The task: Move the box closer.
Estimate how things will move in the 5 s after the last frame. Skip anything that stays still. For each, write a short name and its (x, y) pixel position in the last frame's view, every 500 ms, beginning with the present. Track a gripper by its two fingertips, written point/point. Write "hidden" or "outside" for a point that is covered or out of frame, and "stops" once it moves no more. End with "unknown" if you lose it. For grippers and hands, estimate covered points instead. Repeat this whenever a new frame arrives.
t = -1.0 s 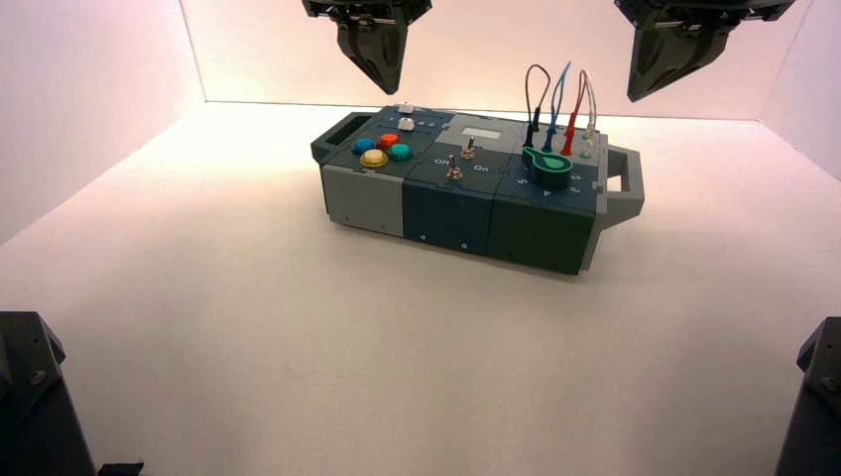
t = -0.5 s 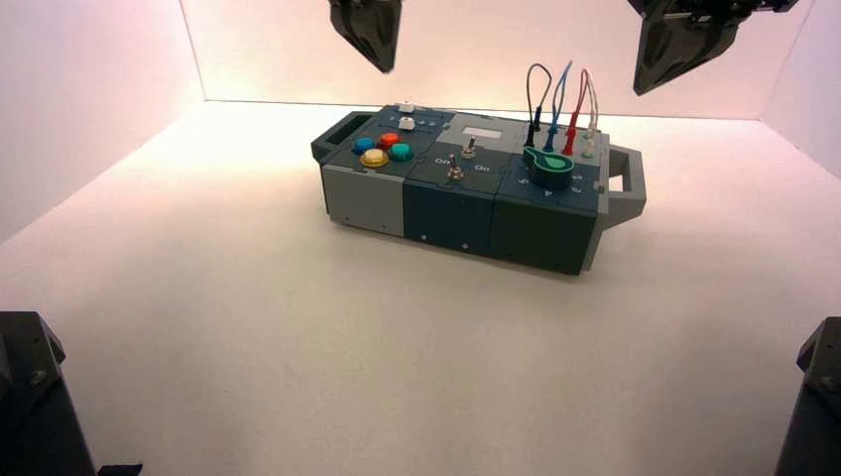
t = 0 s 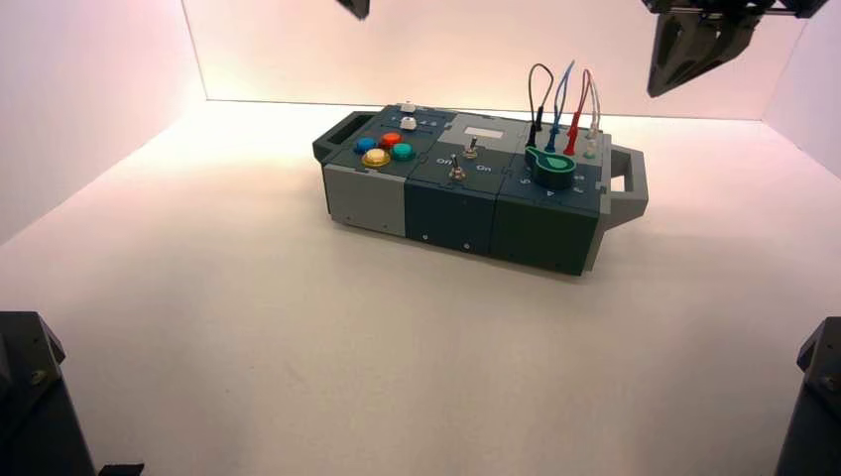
control box with buttons and wires: (476, 188) (476, 188) (476, 188) (476, 188) (474, 188) (472, 189) (469, 191) (459, 202) (449, 213) (446, 224) (445, 230)
robot's left gripper: (361, 2)/(361, 2) (372, 32)/(372, 32) (366, 73)/(366, 73) (365, 96)/(365, 96) (368, 99)/(368, 99) (366, 108)/(366, 108) (358, 120)/(358, 120) (338, 135)/(338, 136) (321, 146)/(321, 146) (312, 158)/(312, 158) (310, 157)/(311, 157)
robot's right gripper: (669, 81)/(670, 81) (666, 73)/(667, 73) (673, 98)/(674, 98) (657, 128)/(658, 128) (649, 144)/(650, 144) (620, 143)/(621, 143) (607, 141)/(608, 141) (591, 148)/(592, 148) (581, 155)/(582, 155) (584, 167)/(584, 167) (585, 167)/(585, 167)

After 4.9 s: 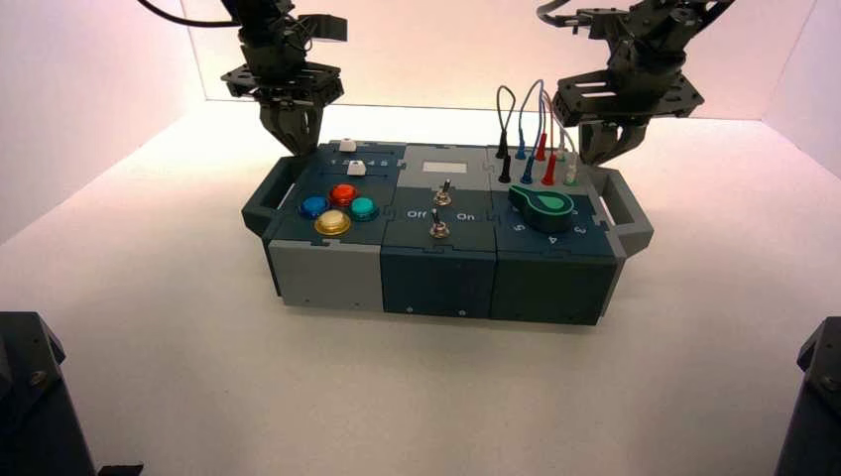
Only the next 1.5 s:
robot's left gripper: (310, 159)/(310, 159) (311, 128)/(311, 128) (288, 108)/(288, 108) (292, 102)/(292, 102)
robot's right gripper: (586, 169)/(586, 169) (586, 152)/(587, 151) (611, 130)/(611, 130) (595, 120)/(596, 120)

